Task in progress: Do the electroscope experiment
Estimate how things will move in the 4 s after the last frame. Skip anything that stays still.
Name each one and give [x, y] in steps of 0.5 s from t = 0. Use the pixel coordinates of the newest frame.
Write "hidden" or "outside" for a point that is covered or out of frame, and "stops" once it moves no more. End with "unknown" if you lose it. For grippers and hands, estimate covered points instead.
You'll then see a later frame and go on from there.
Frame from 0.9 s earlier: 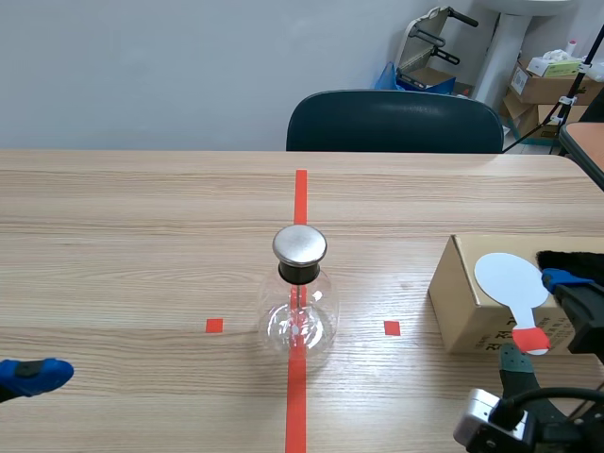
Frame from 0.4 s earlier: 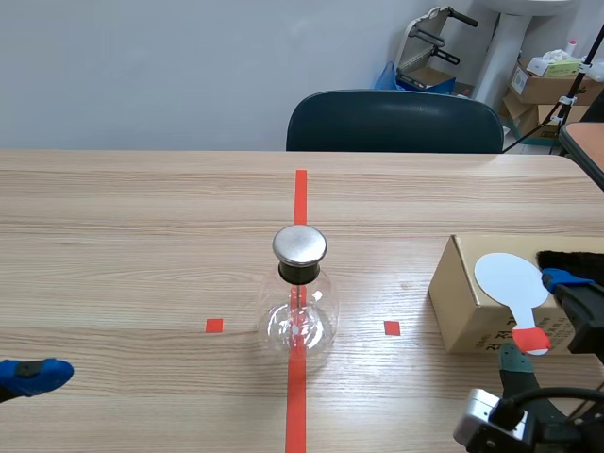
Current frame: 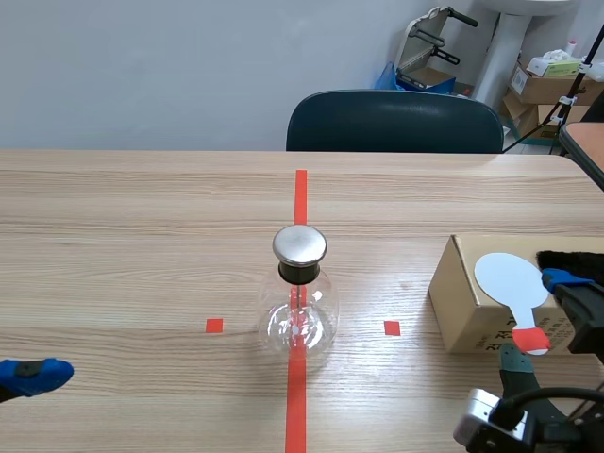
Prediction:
robot's left gripper: [49, 428] [61, 417] [77, 298] [6, 268] outside outside outside outside [12, 280]
robot's right gripper: [525, 311] [523, 311] [547, 321] [547, 366] [523, 177] [469, 139] stops

